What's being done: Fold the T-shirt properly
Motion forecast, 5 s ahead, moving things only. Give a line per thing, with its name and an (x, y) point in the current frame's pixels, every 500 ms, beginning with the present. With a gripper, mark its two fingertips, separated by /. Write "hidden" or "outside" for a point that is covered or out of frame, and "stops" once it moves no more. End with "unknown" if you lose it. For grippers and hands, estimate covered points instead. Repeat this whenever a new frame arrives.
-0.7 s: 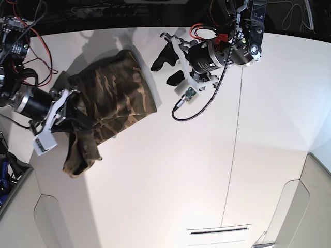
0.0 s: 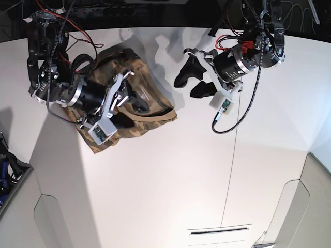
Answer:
camouflage T-shirt: (119, 100) (117, 100) (118, 98) (127, 96) (153, 96) (163, 96) (169, 96) (169, 96) (171, 101) (174, 103) (175, 103)
robot's left gripper: (188, 94)/(172, 82) (129, 60)/(119, 46) (126, 56)/(116, 43) (155, 83)/(144, 74) (191, 116)/(179, 109) (206, 126)/(193, 119) (202, 106)/(195, 101) (197, 91)/(191, 87) (201, 110)/(195, 106) (210, 100)/(204, 95) (233, 53)/(227, 49)
robot's right gripper: (146, 110)/(133, 123) (95, 154)/(95, 154) (95, 143)/(95, 143) (103, 115)/(103, 115) (126, 88)/(126, 88) (151, 81)/(151, 81) (127, 84)/(126, 84) (128, 82)/(128, 82) (143, 80)/(143, 80) (112, 74)/(112, 74) (93, 47)/(93, 47)

